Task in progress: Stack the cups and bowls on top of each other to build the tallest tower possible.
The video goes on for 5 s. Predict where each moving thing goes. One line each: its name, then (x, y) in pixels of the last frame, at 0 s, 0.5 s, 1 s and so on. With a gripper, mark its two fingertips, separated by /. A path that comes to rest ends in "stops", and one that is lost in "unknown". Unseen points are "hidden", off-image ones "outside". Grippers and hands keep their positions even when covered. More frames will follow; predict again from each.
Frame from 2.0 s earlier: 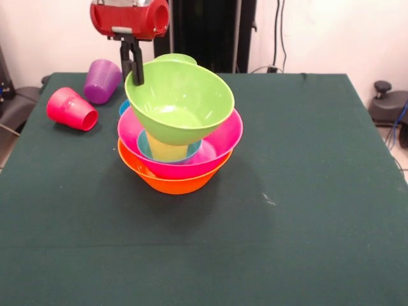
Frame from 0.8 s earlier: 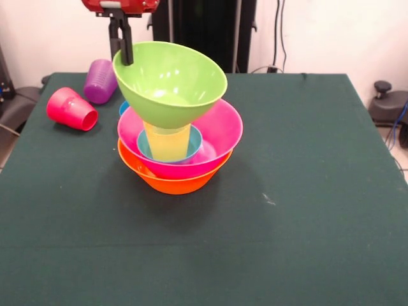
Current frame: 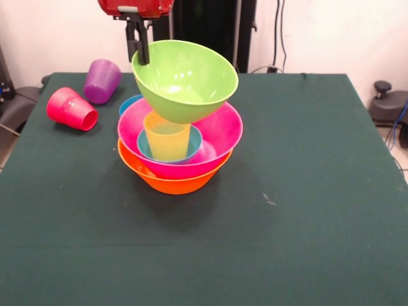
green bowl: (184, 81) (189, 85) (193, 91) (183, 91) (169, 89) (171, 90) (173, 92) (169, 94) (154, 99) stops
gripper: (143, 65)/(143, 65) (149, 71)/(149, 71) (154, 78)/(154, 78) (141, 75)/(141, 75) (131, 72)/(131, 72) (131, 71)/(131, 71) (138, 78)/(138, 78) (133, 86)/(133, 86) (118, 87)/(118, 87) stops

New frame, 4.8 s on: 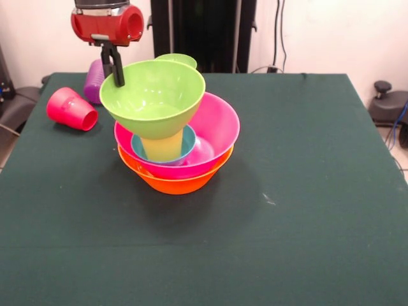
green bowl: (153, 98) (154, 94) (152, 90) (154, 90) (158, 93) (160, 95) (156, 95) stops
gripper: (118, 87)/(118, 87) (118, 82)/(118, 82) (115, 74)/(115, 74) (116, 74)/(116, 74) (125, 78)/(125, 78) (130, 80)/(126, 79) (139, 81)/(118, 78) (140, 80)/(119, 77) (125, 59)/(104, 56) (114, 31)/(93, 28) (116, 15)/(93, 12)

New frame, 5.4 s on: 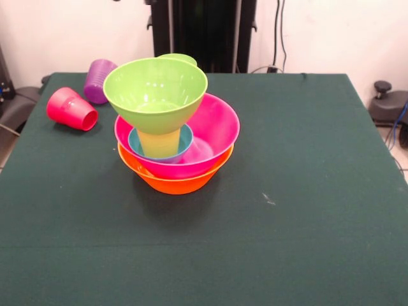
gripper: (147, 4)/(122, 1) (171, 3)/(145, 0) (186, 10)/(160, 7) (204, 16)/(179, 12) (201, 32)/(178, 29) (208, 55)/(185, 52) (213, 70)/(191, 66) (207, 65)/(186, 61) (204, 43)/(183, 39) (210, 44)/(189, 40) (210, 59)/(190, 56)

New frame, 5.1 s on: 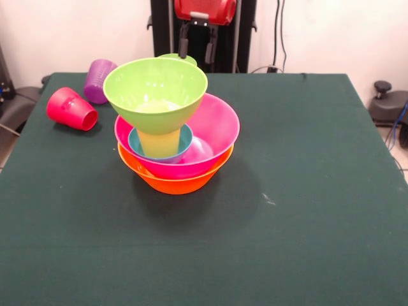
gripper: (208, 62)/(189, 58) (204, 69)/(186, 64) (205, 69)/(187, 64) (201, 71)/(184, 66) (202, 76)/(185, 71) (205, 80)/(188, 75) (206, 82)/(190, 77) (197, 79)/(197, 79) (195, 77)/(195, 77) (197, 74)/(180, 69) (197, 73)/(180, 68)

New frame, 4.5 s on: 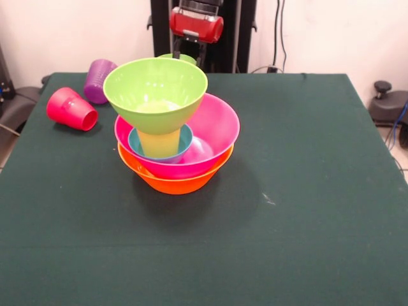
gripper: (197, 74)/(180, 69) (197, 73)/(180, 68) (201, 74)/(184, 69) (203, 75)/(187, 70) (204, 70)/(188, 65) (207, 61)/(191, 56) (207, 60)/(192, 54) (208, 59)/(192, 54) (209, 59)/(194, 54) (207, 58)/(192, 53) (202, 53)/(186, 47)

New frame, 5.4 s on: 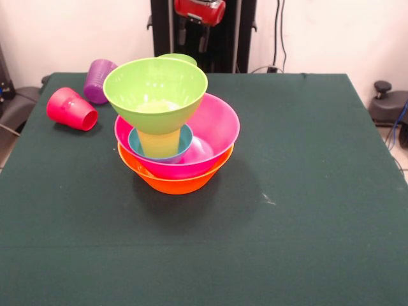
gripper: (202, 51)/(187, 46) (203, 52)/(187, 47) (204, 54)/(189, 48) (204, 57)/(188, 51) (201, 61)/(185, 56) (198, 65)/(183, 59) (197, 71)/(182, 65) (200, 74)/(185, 69) (193, 74)/(193, 74) (193, 74)/(193, 74) (188, 71)/(188, 71)

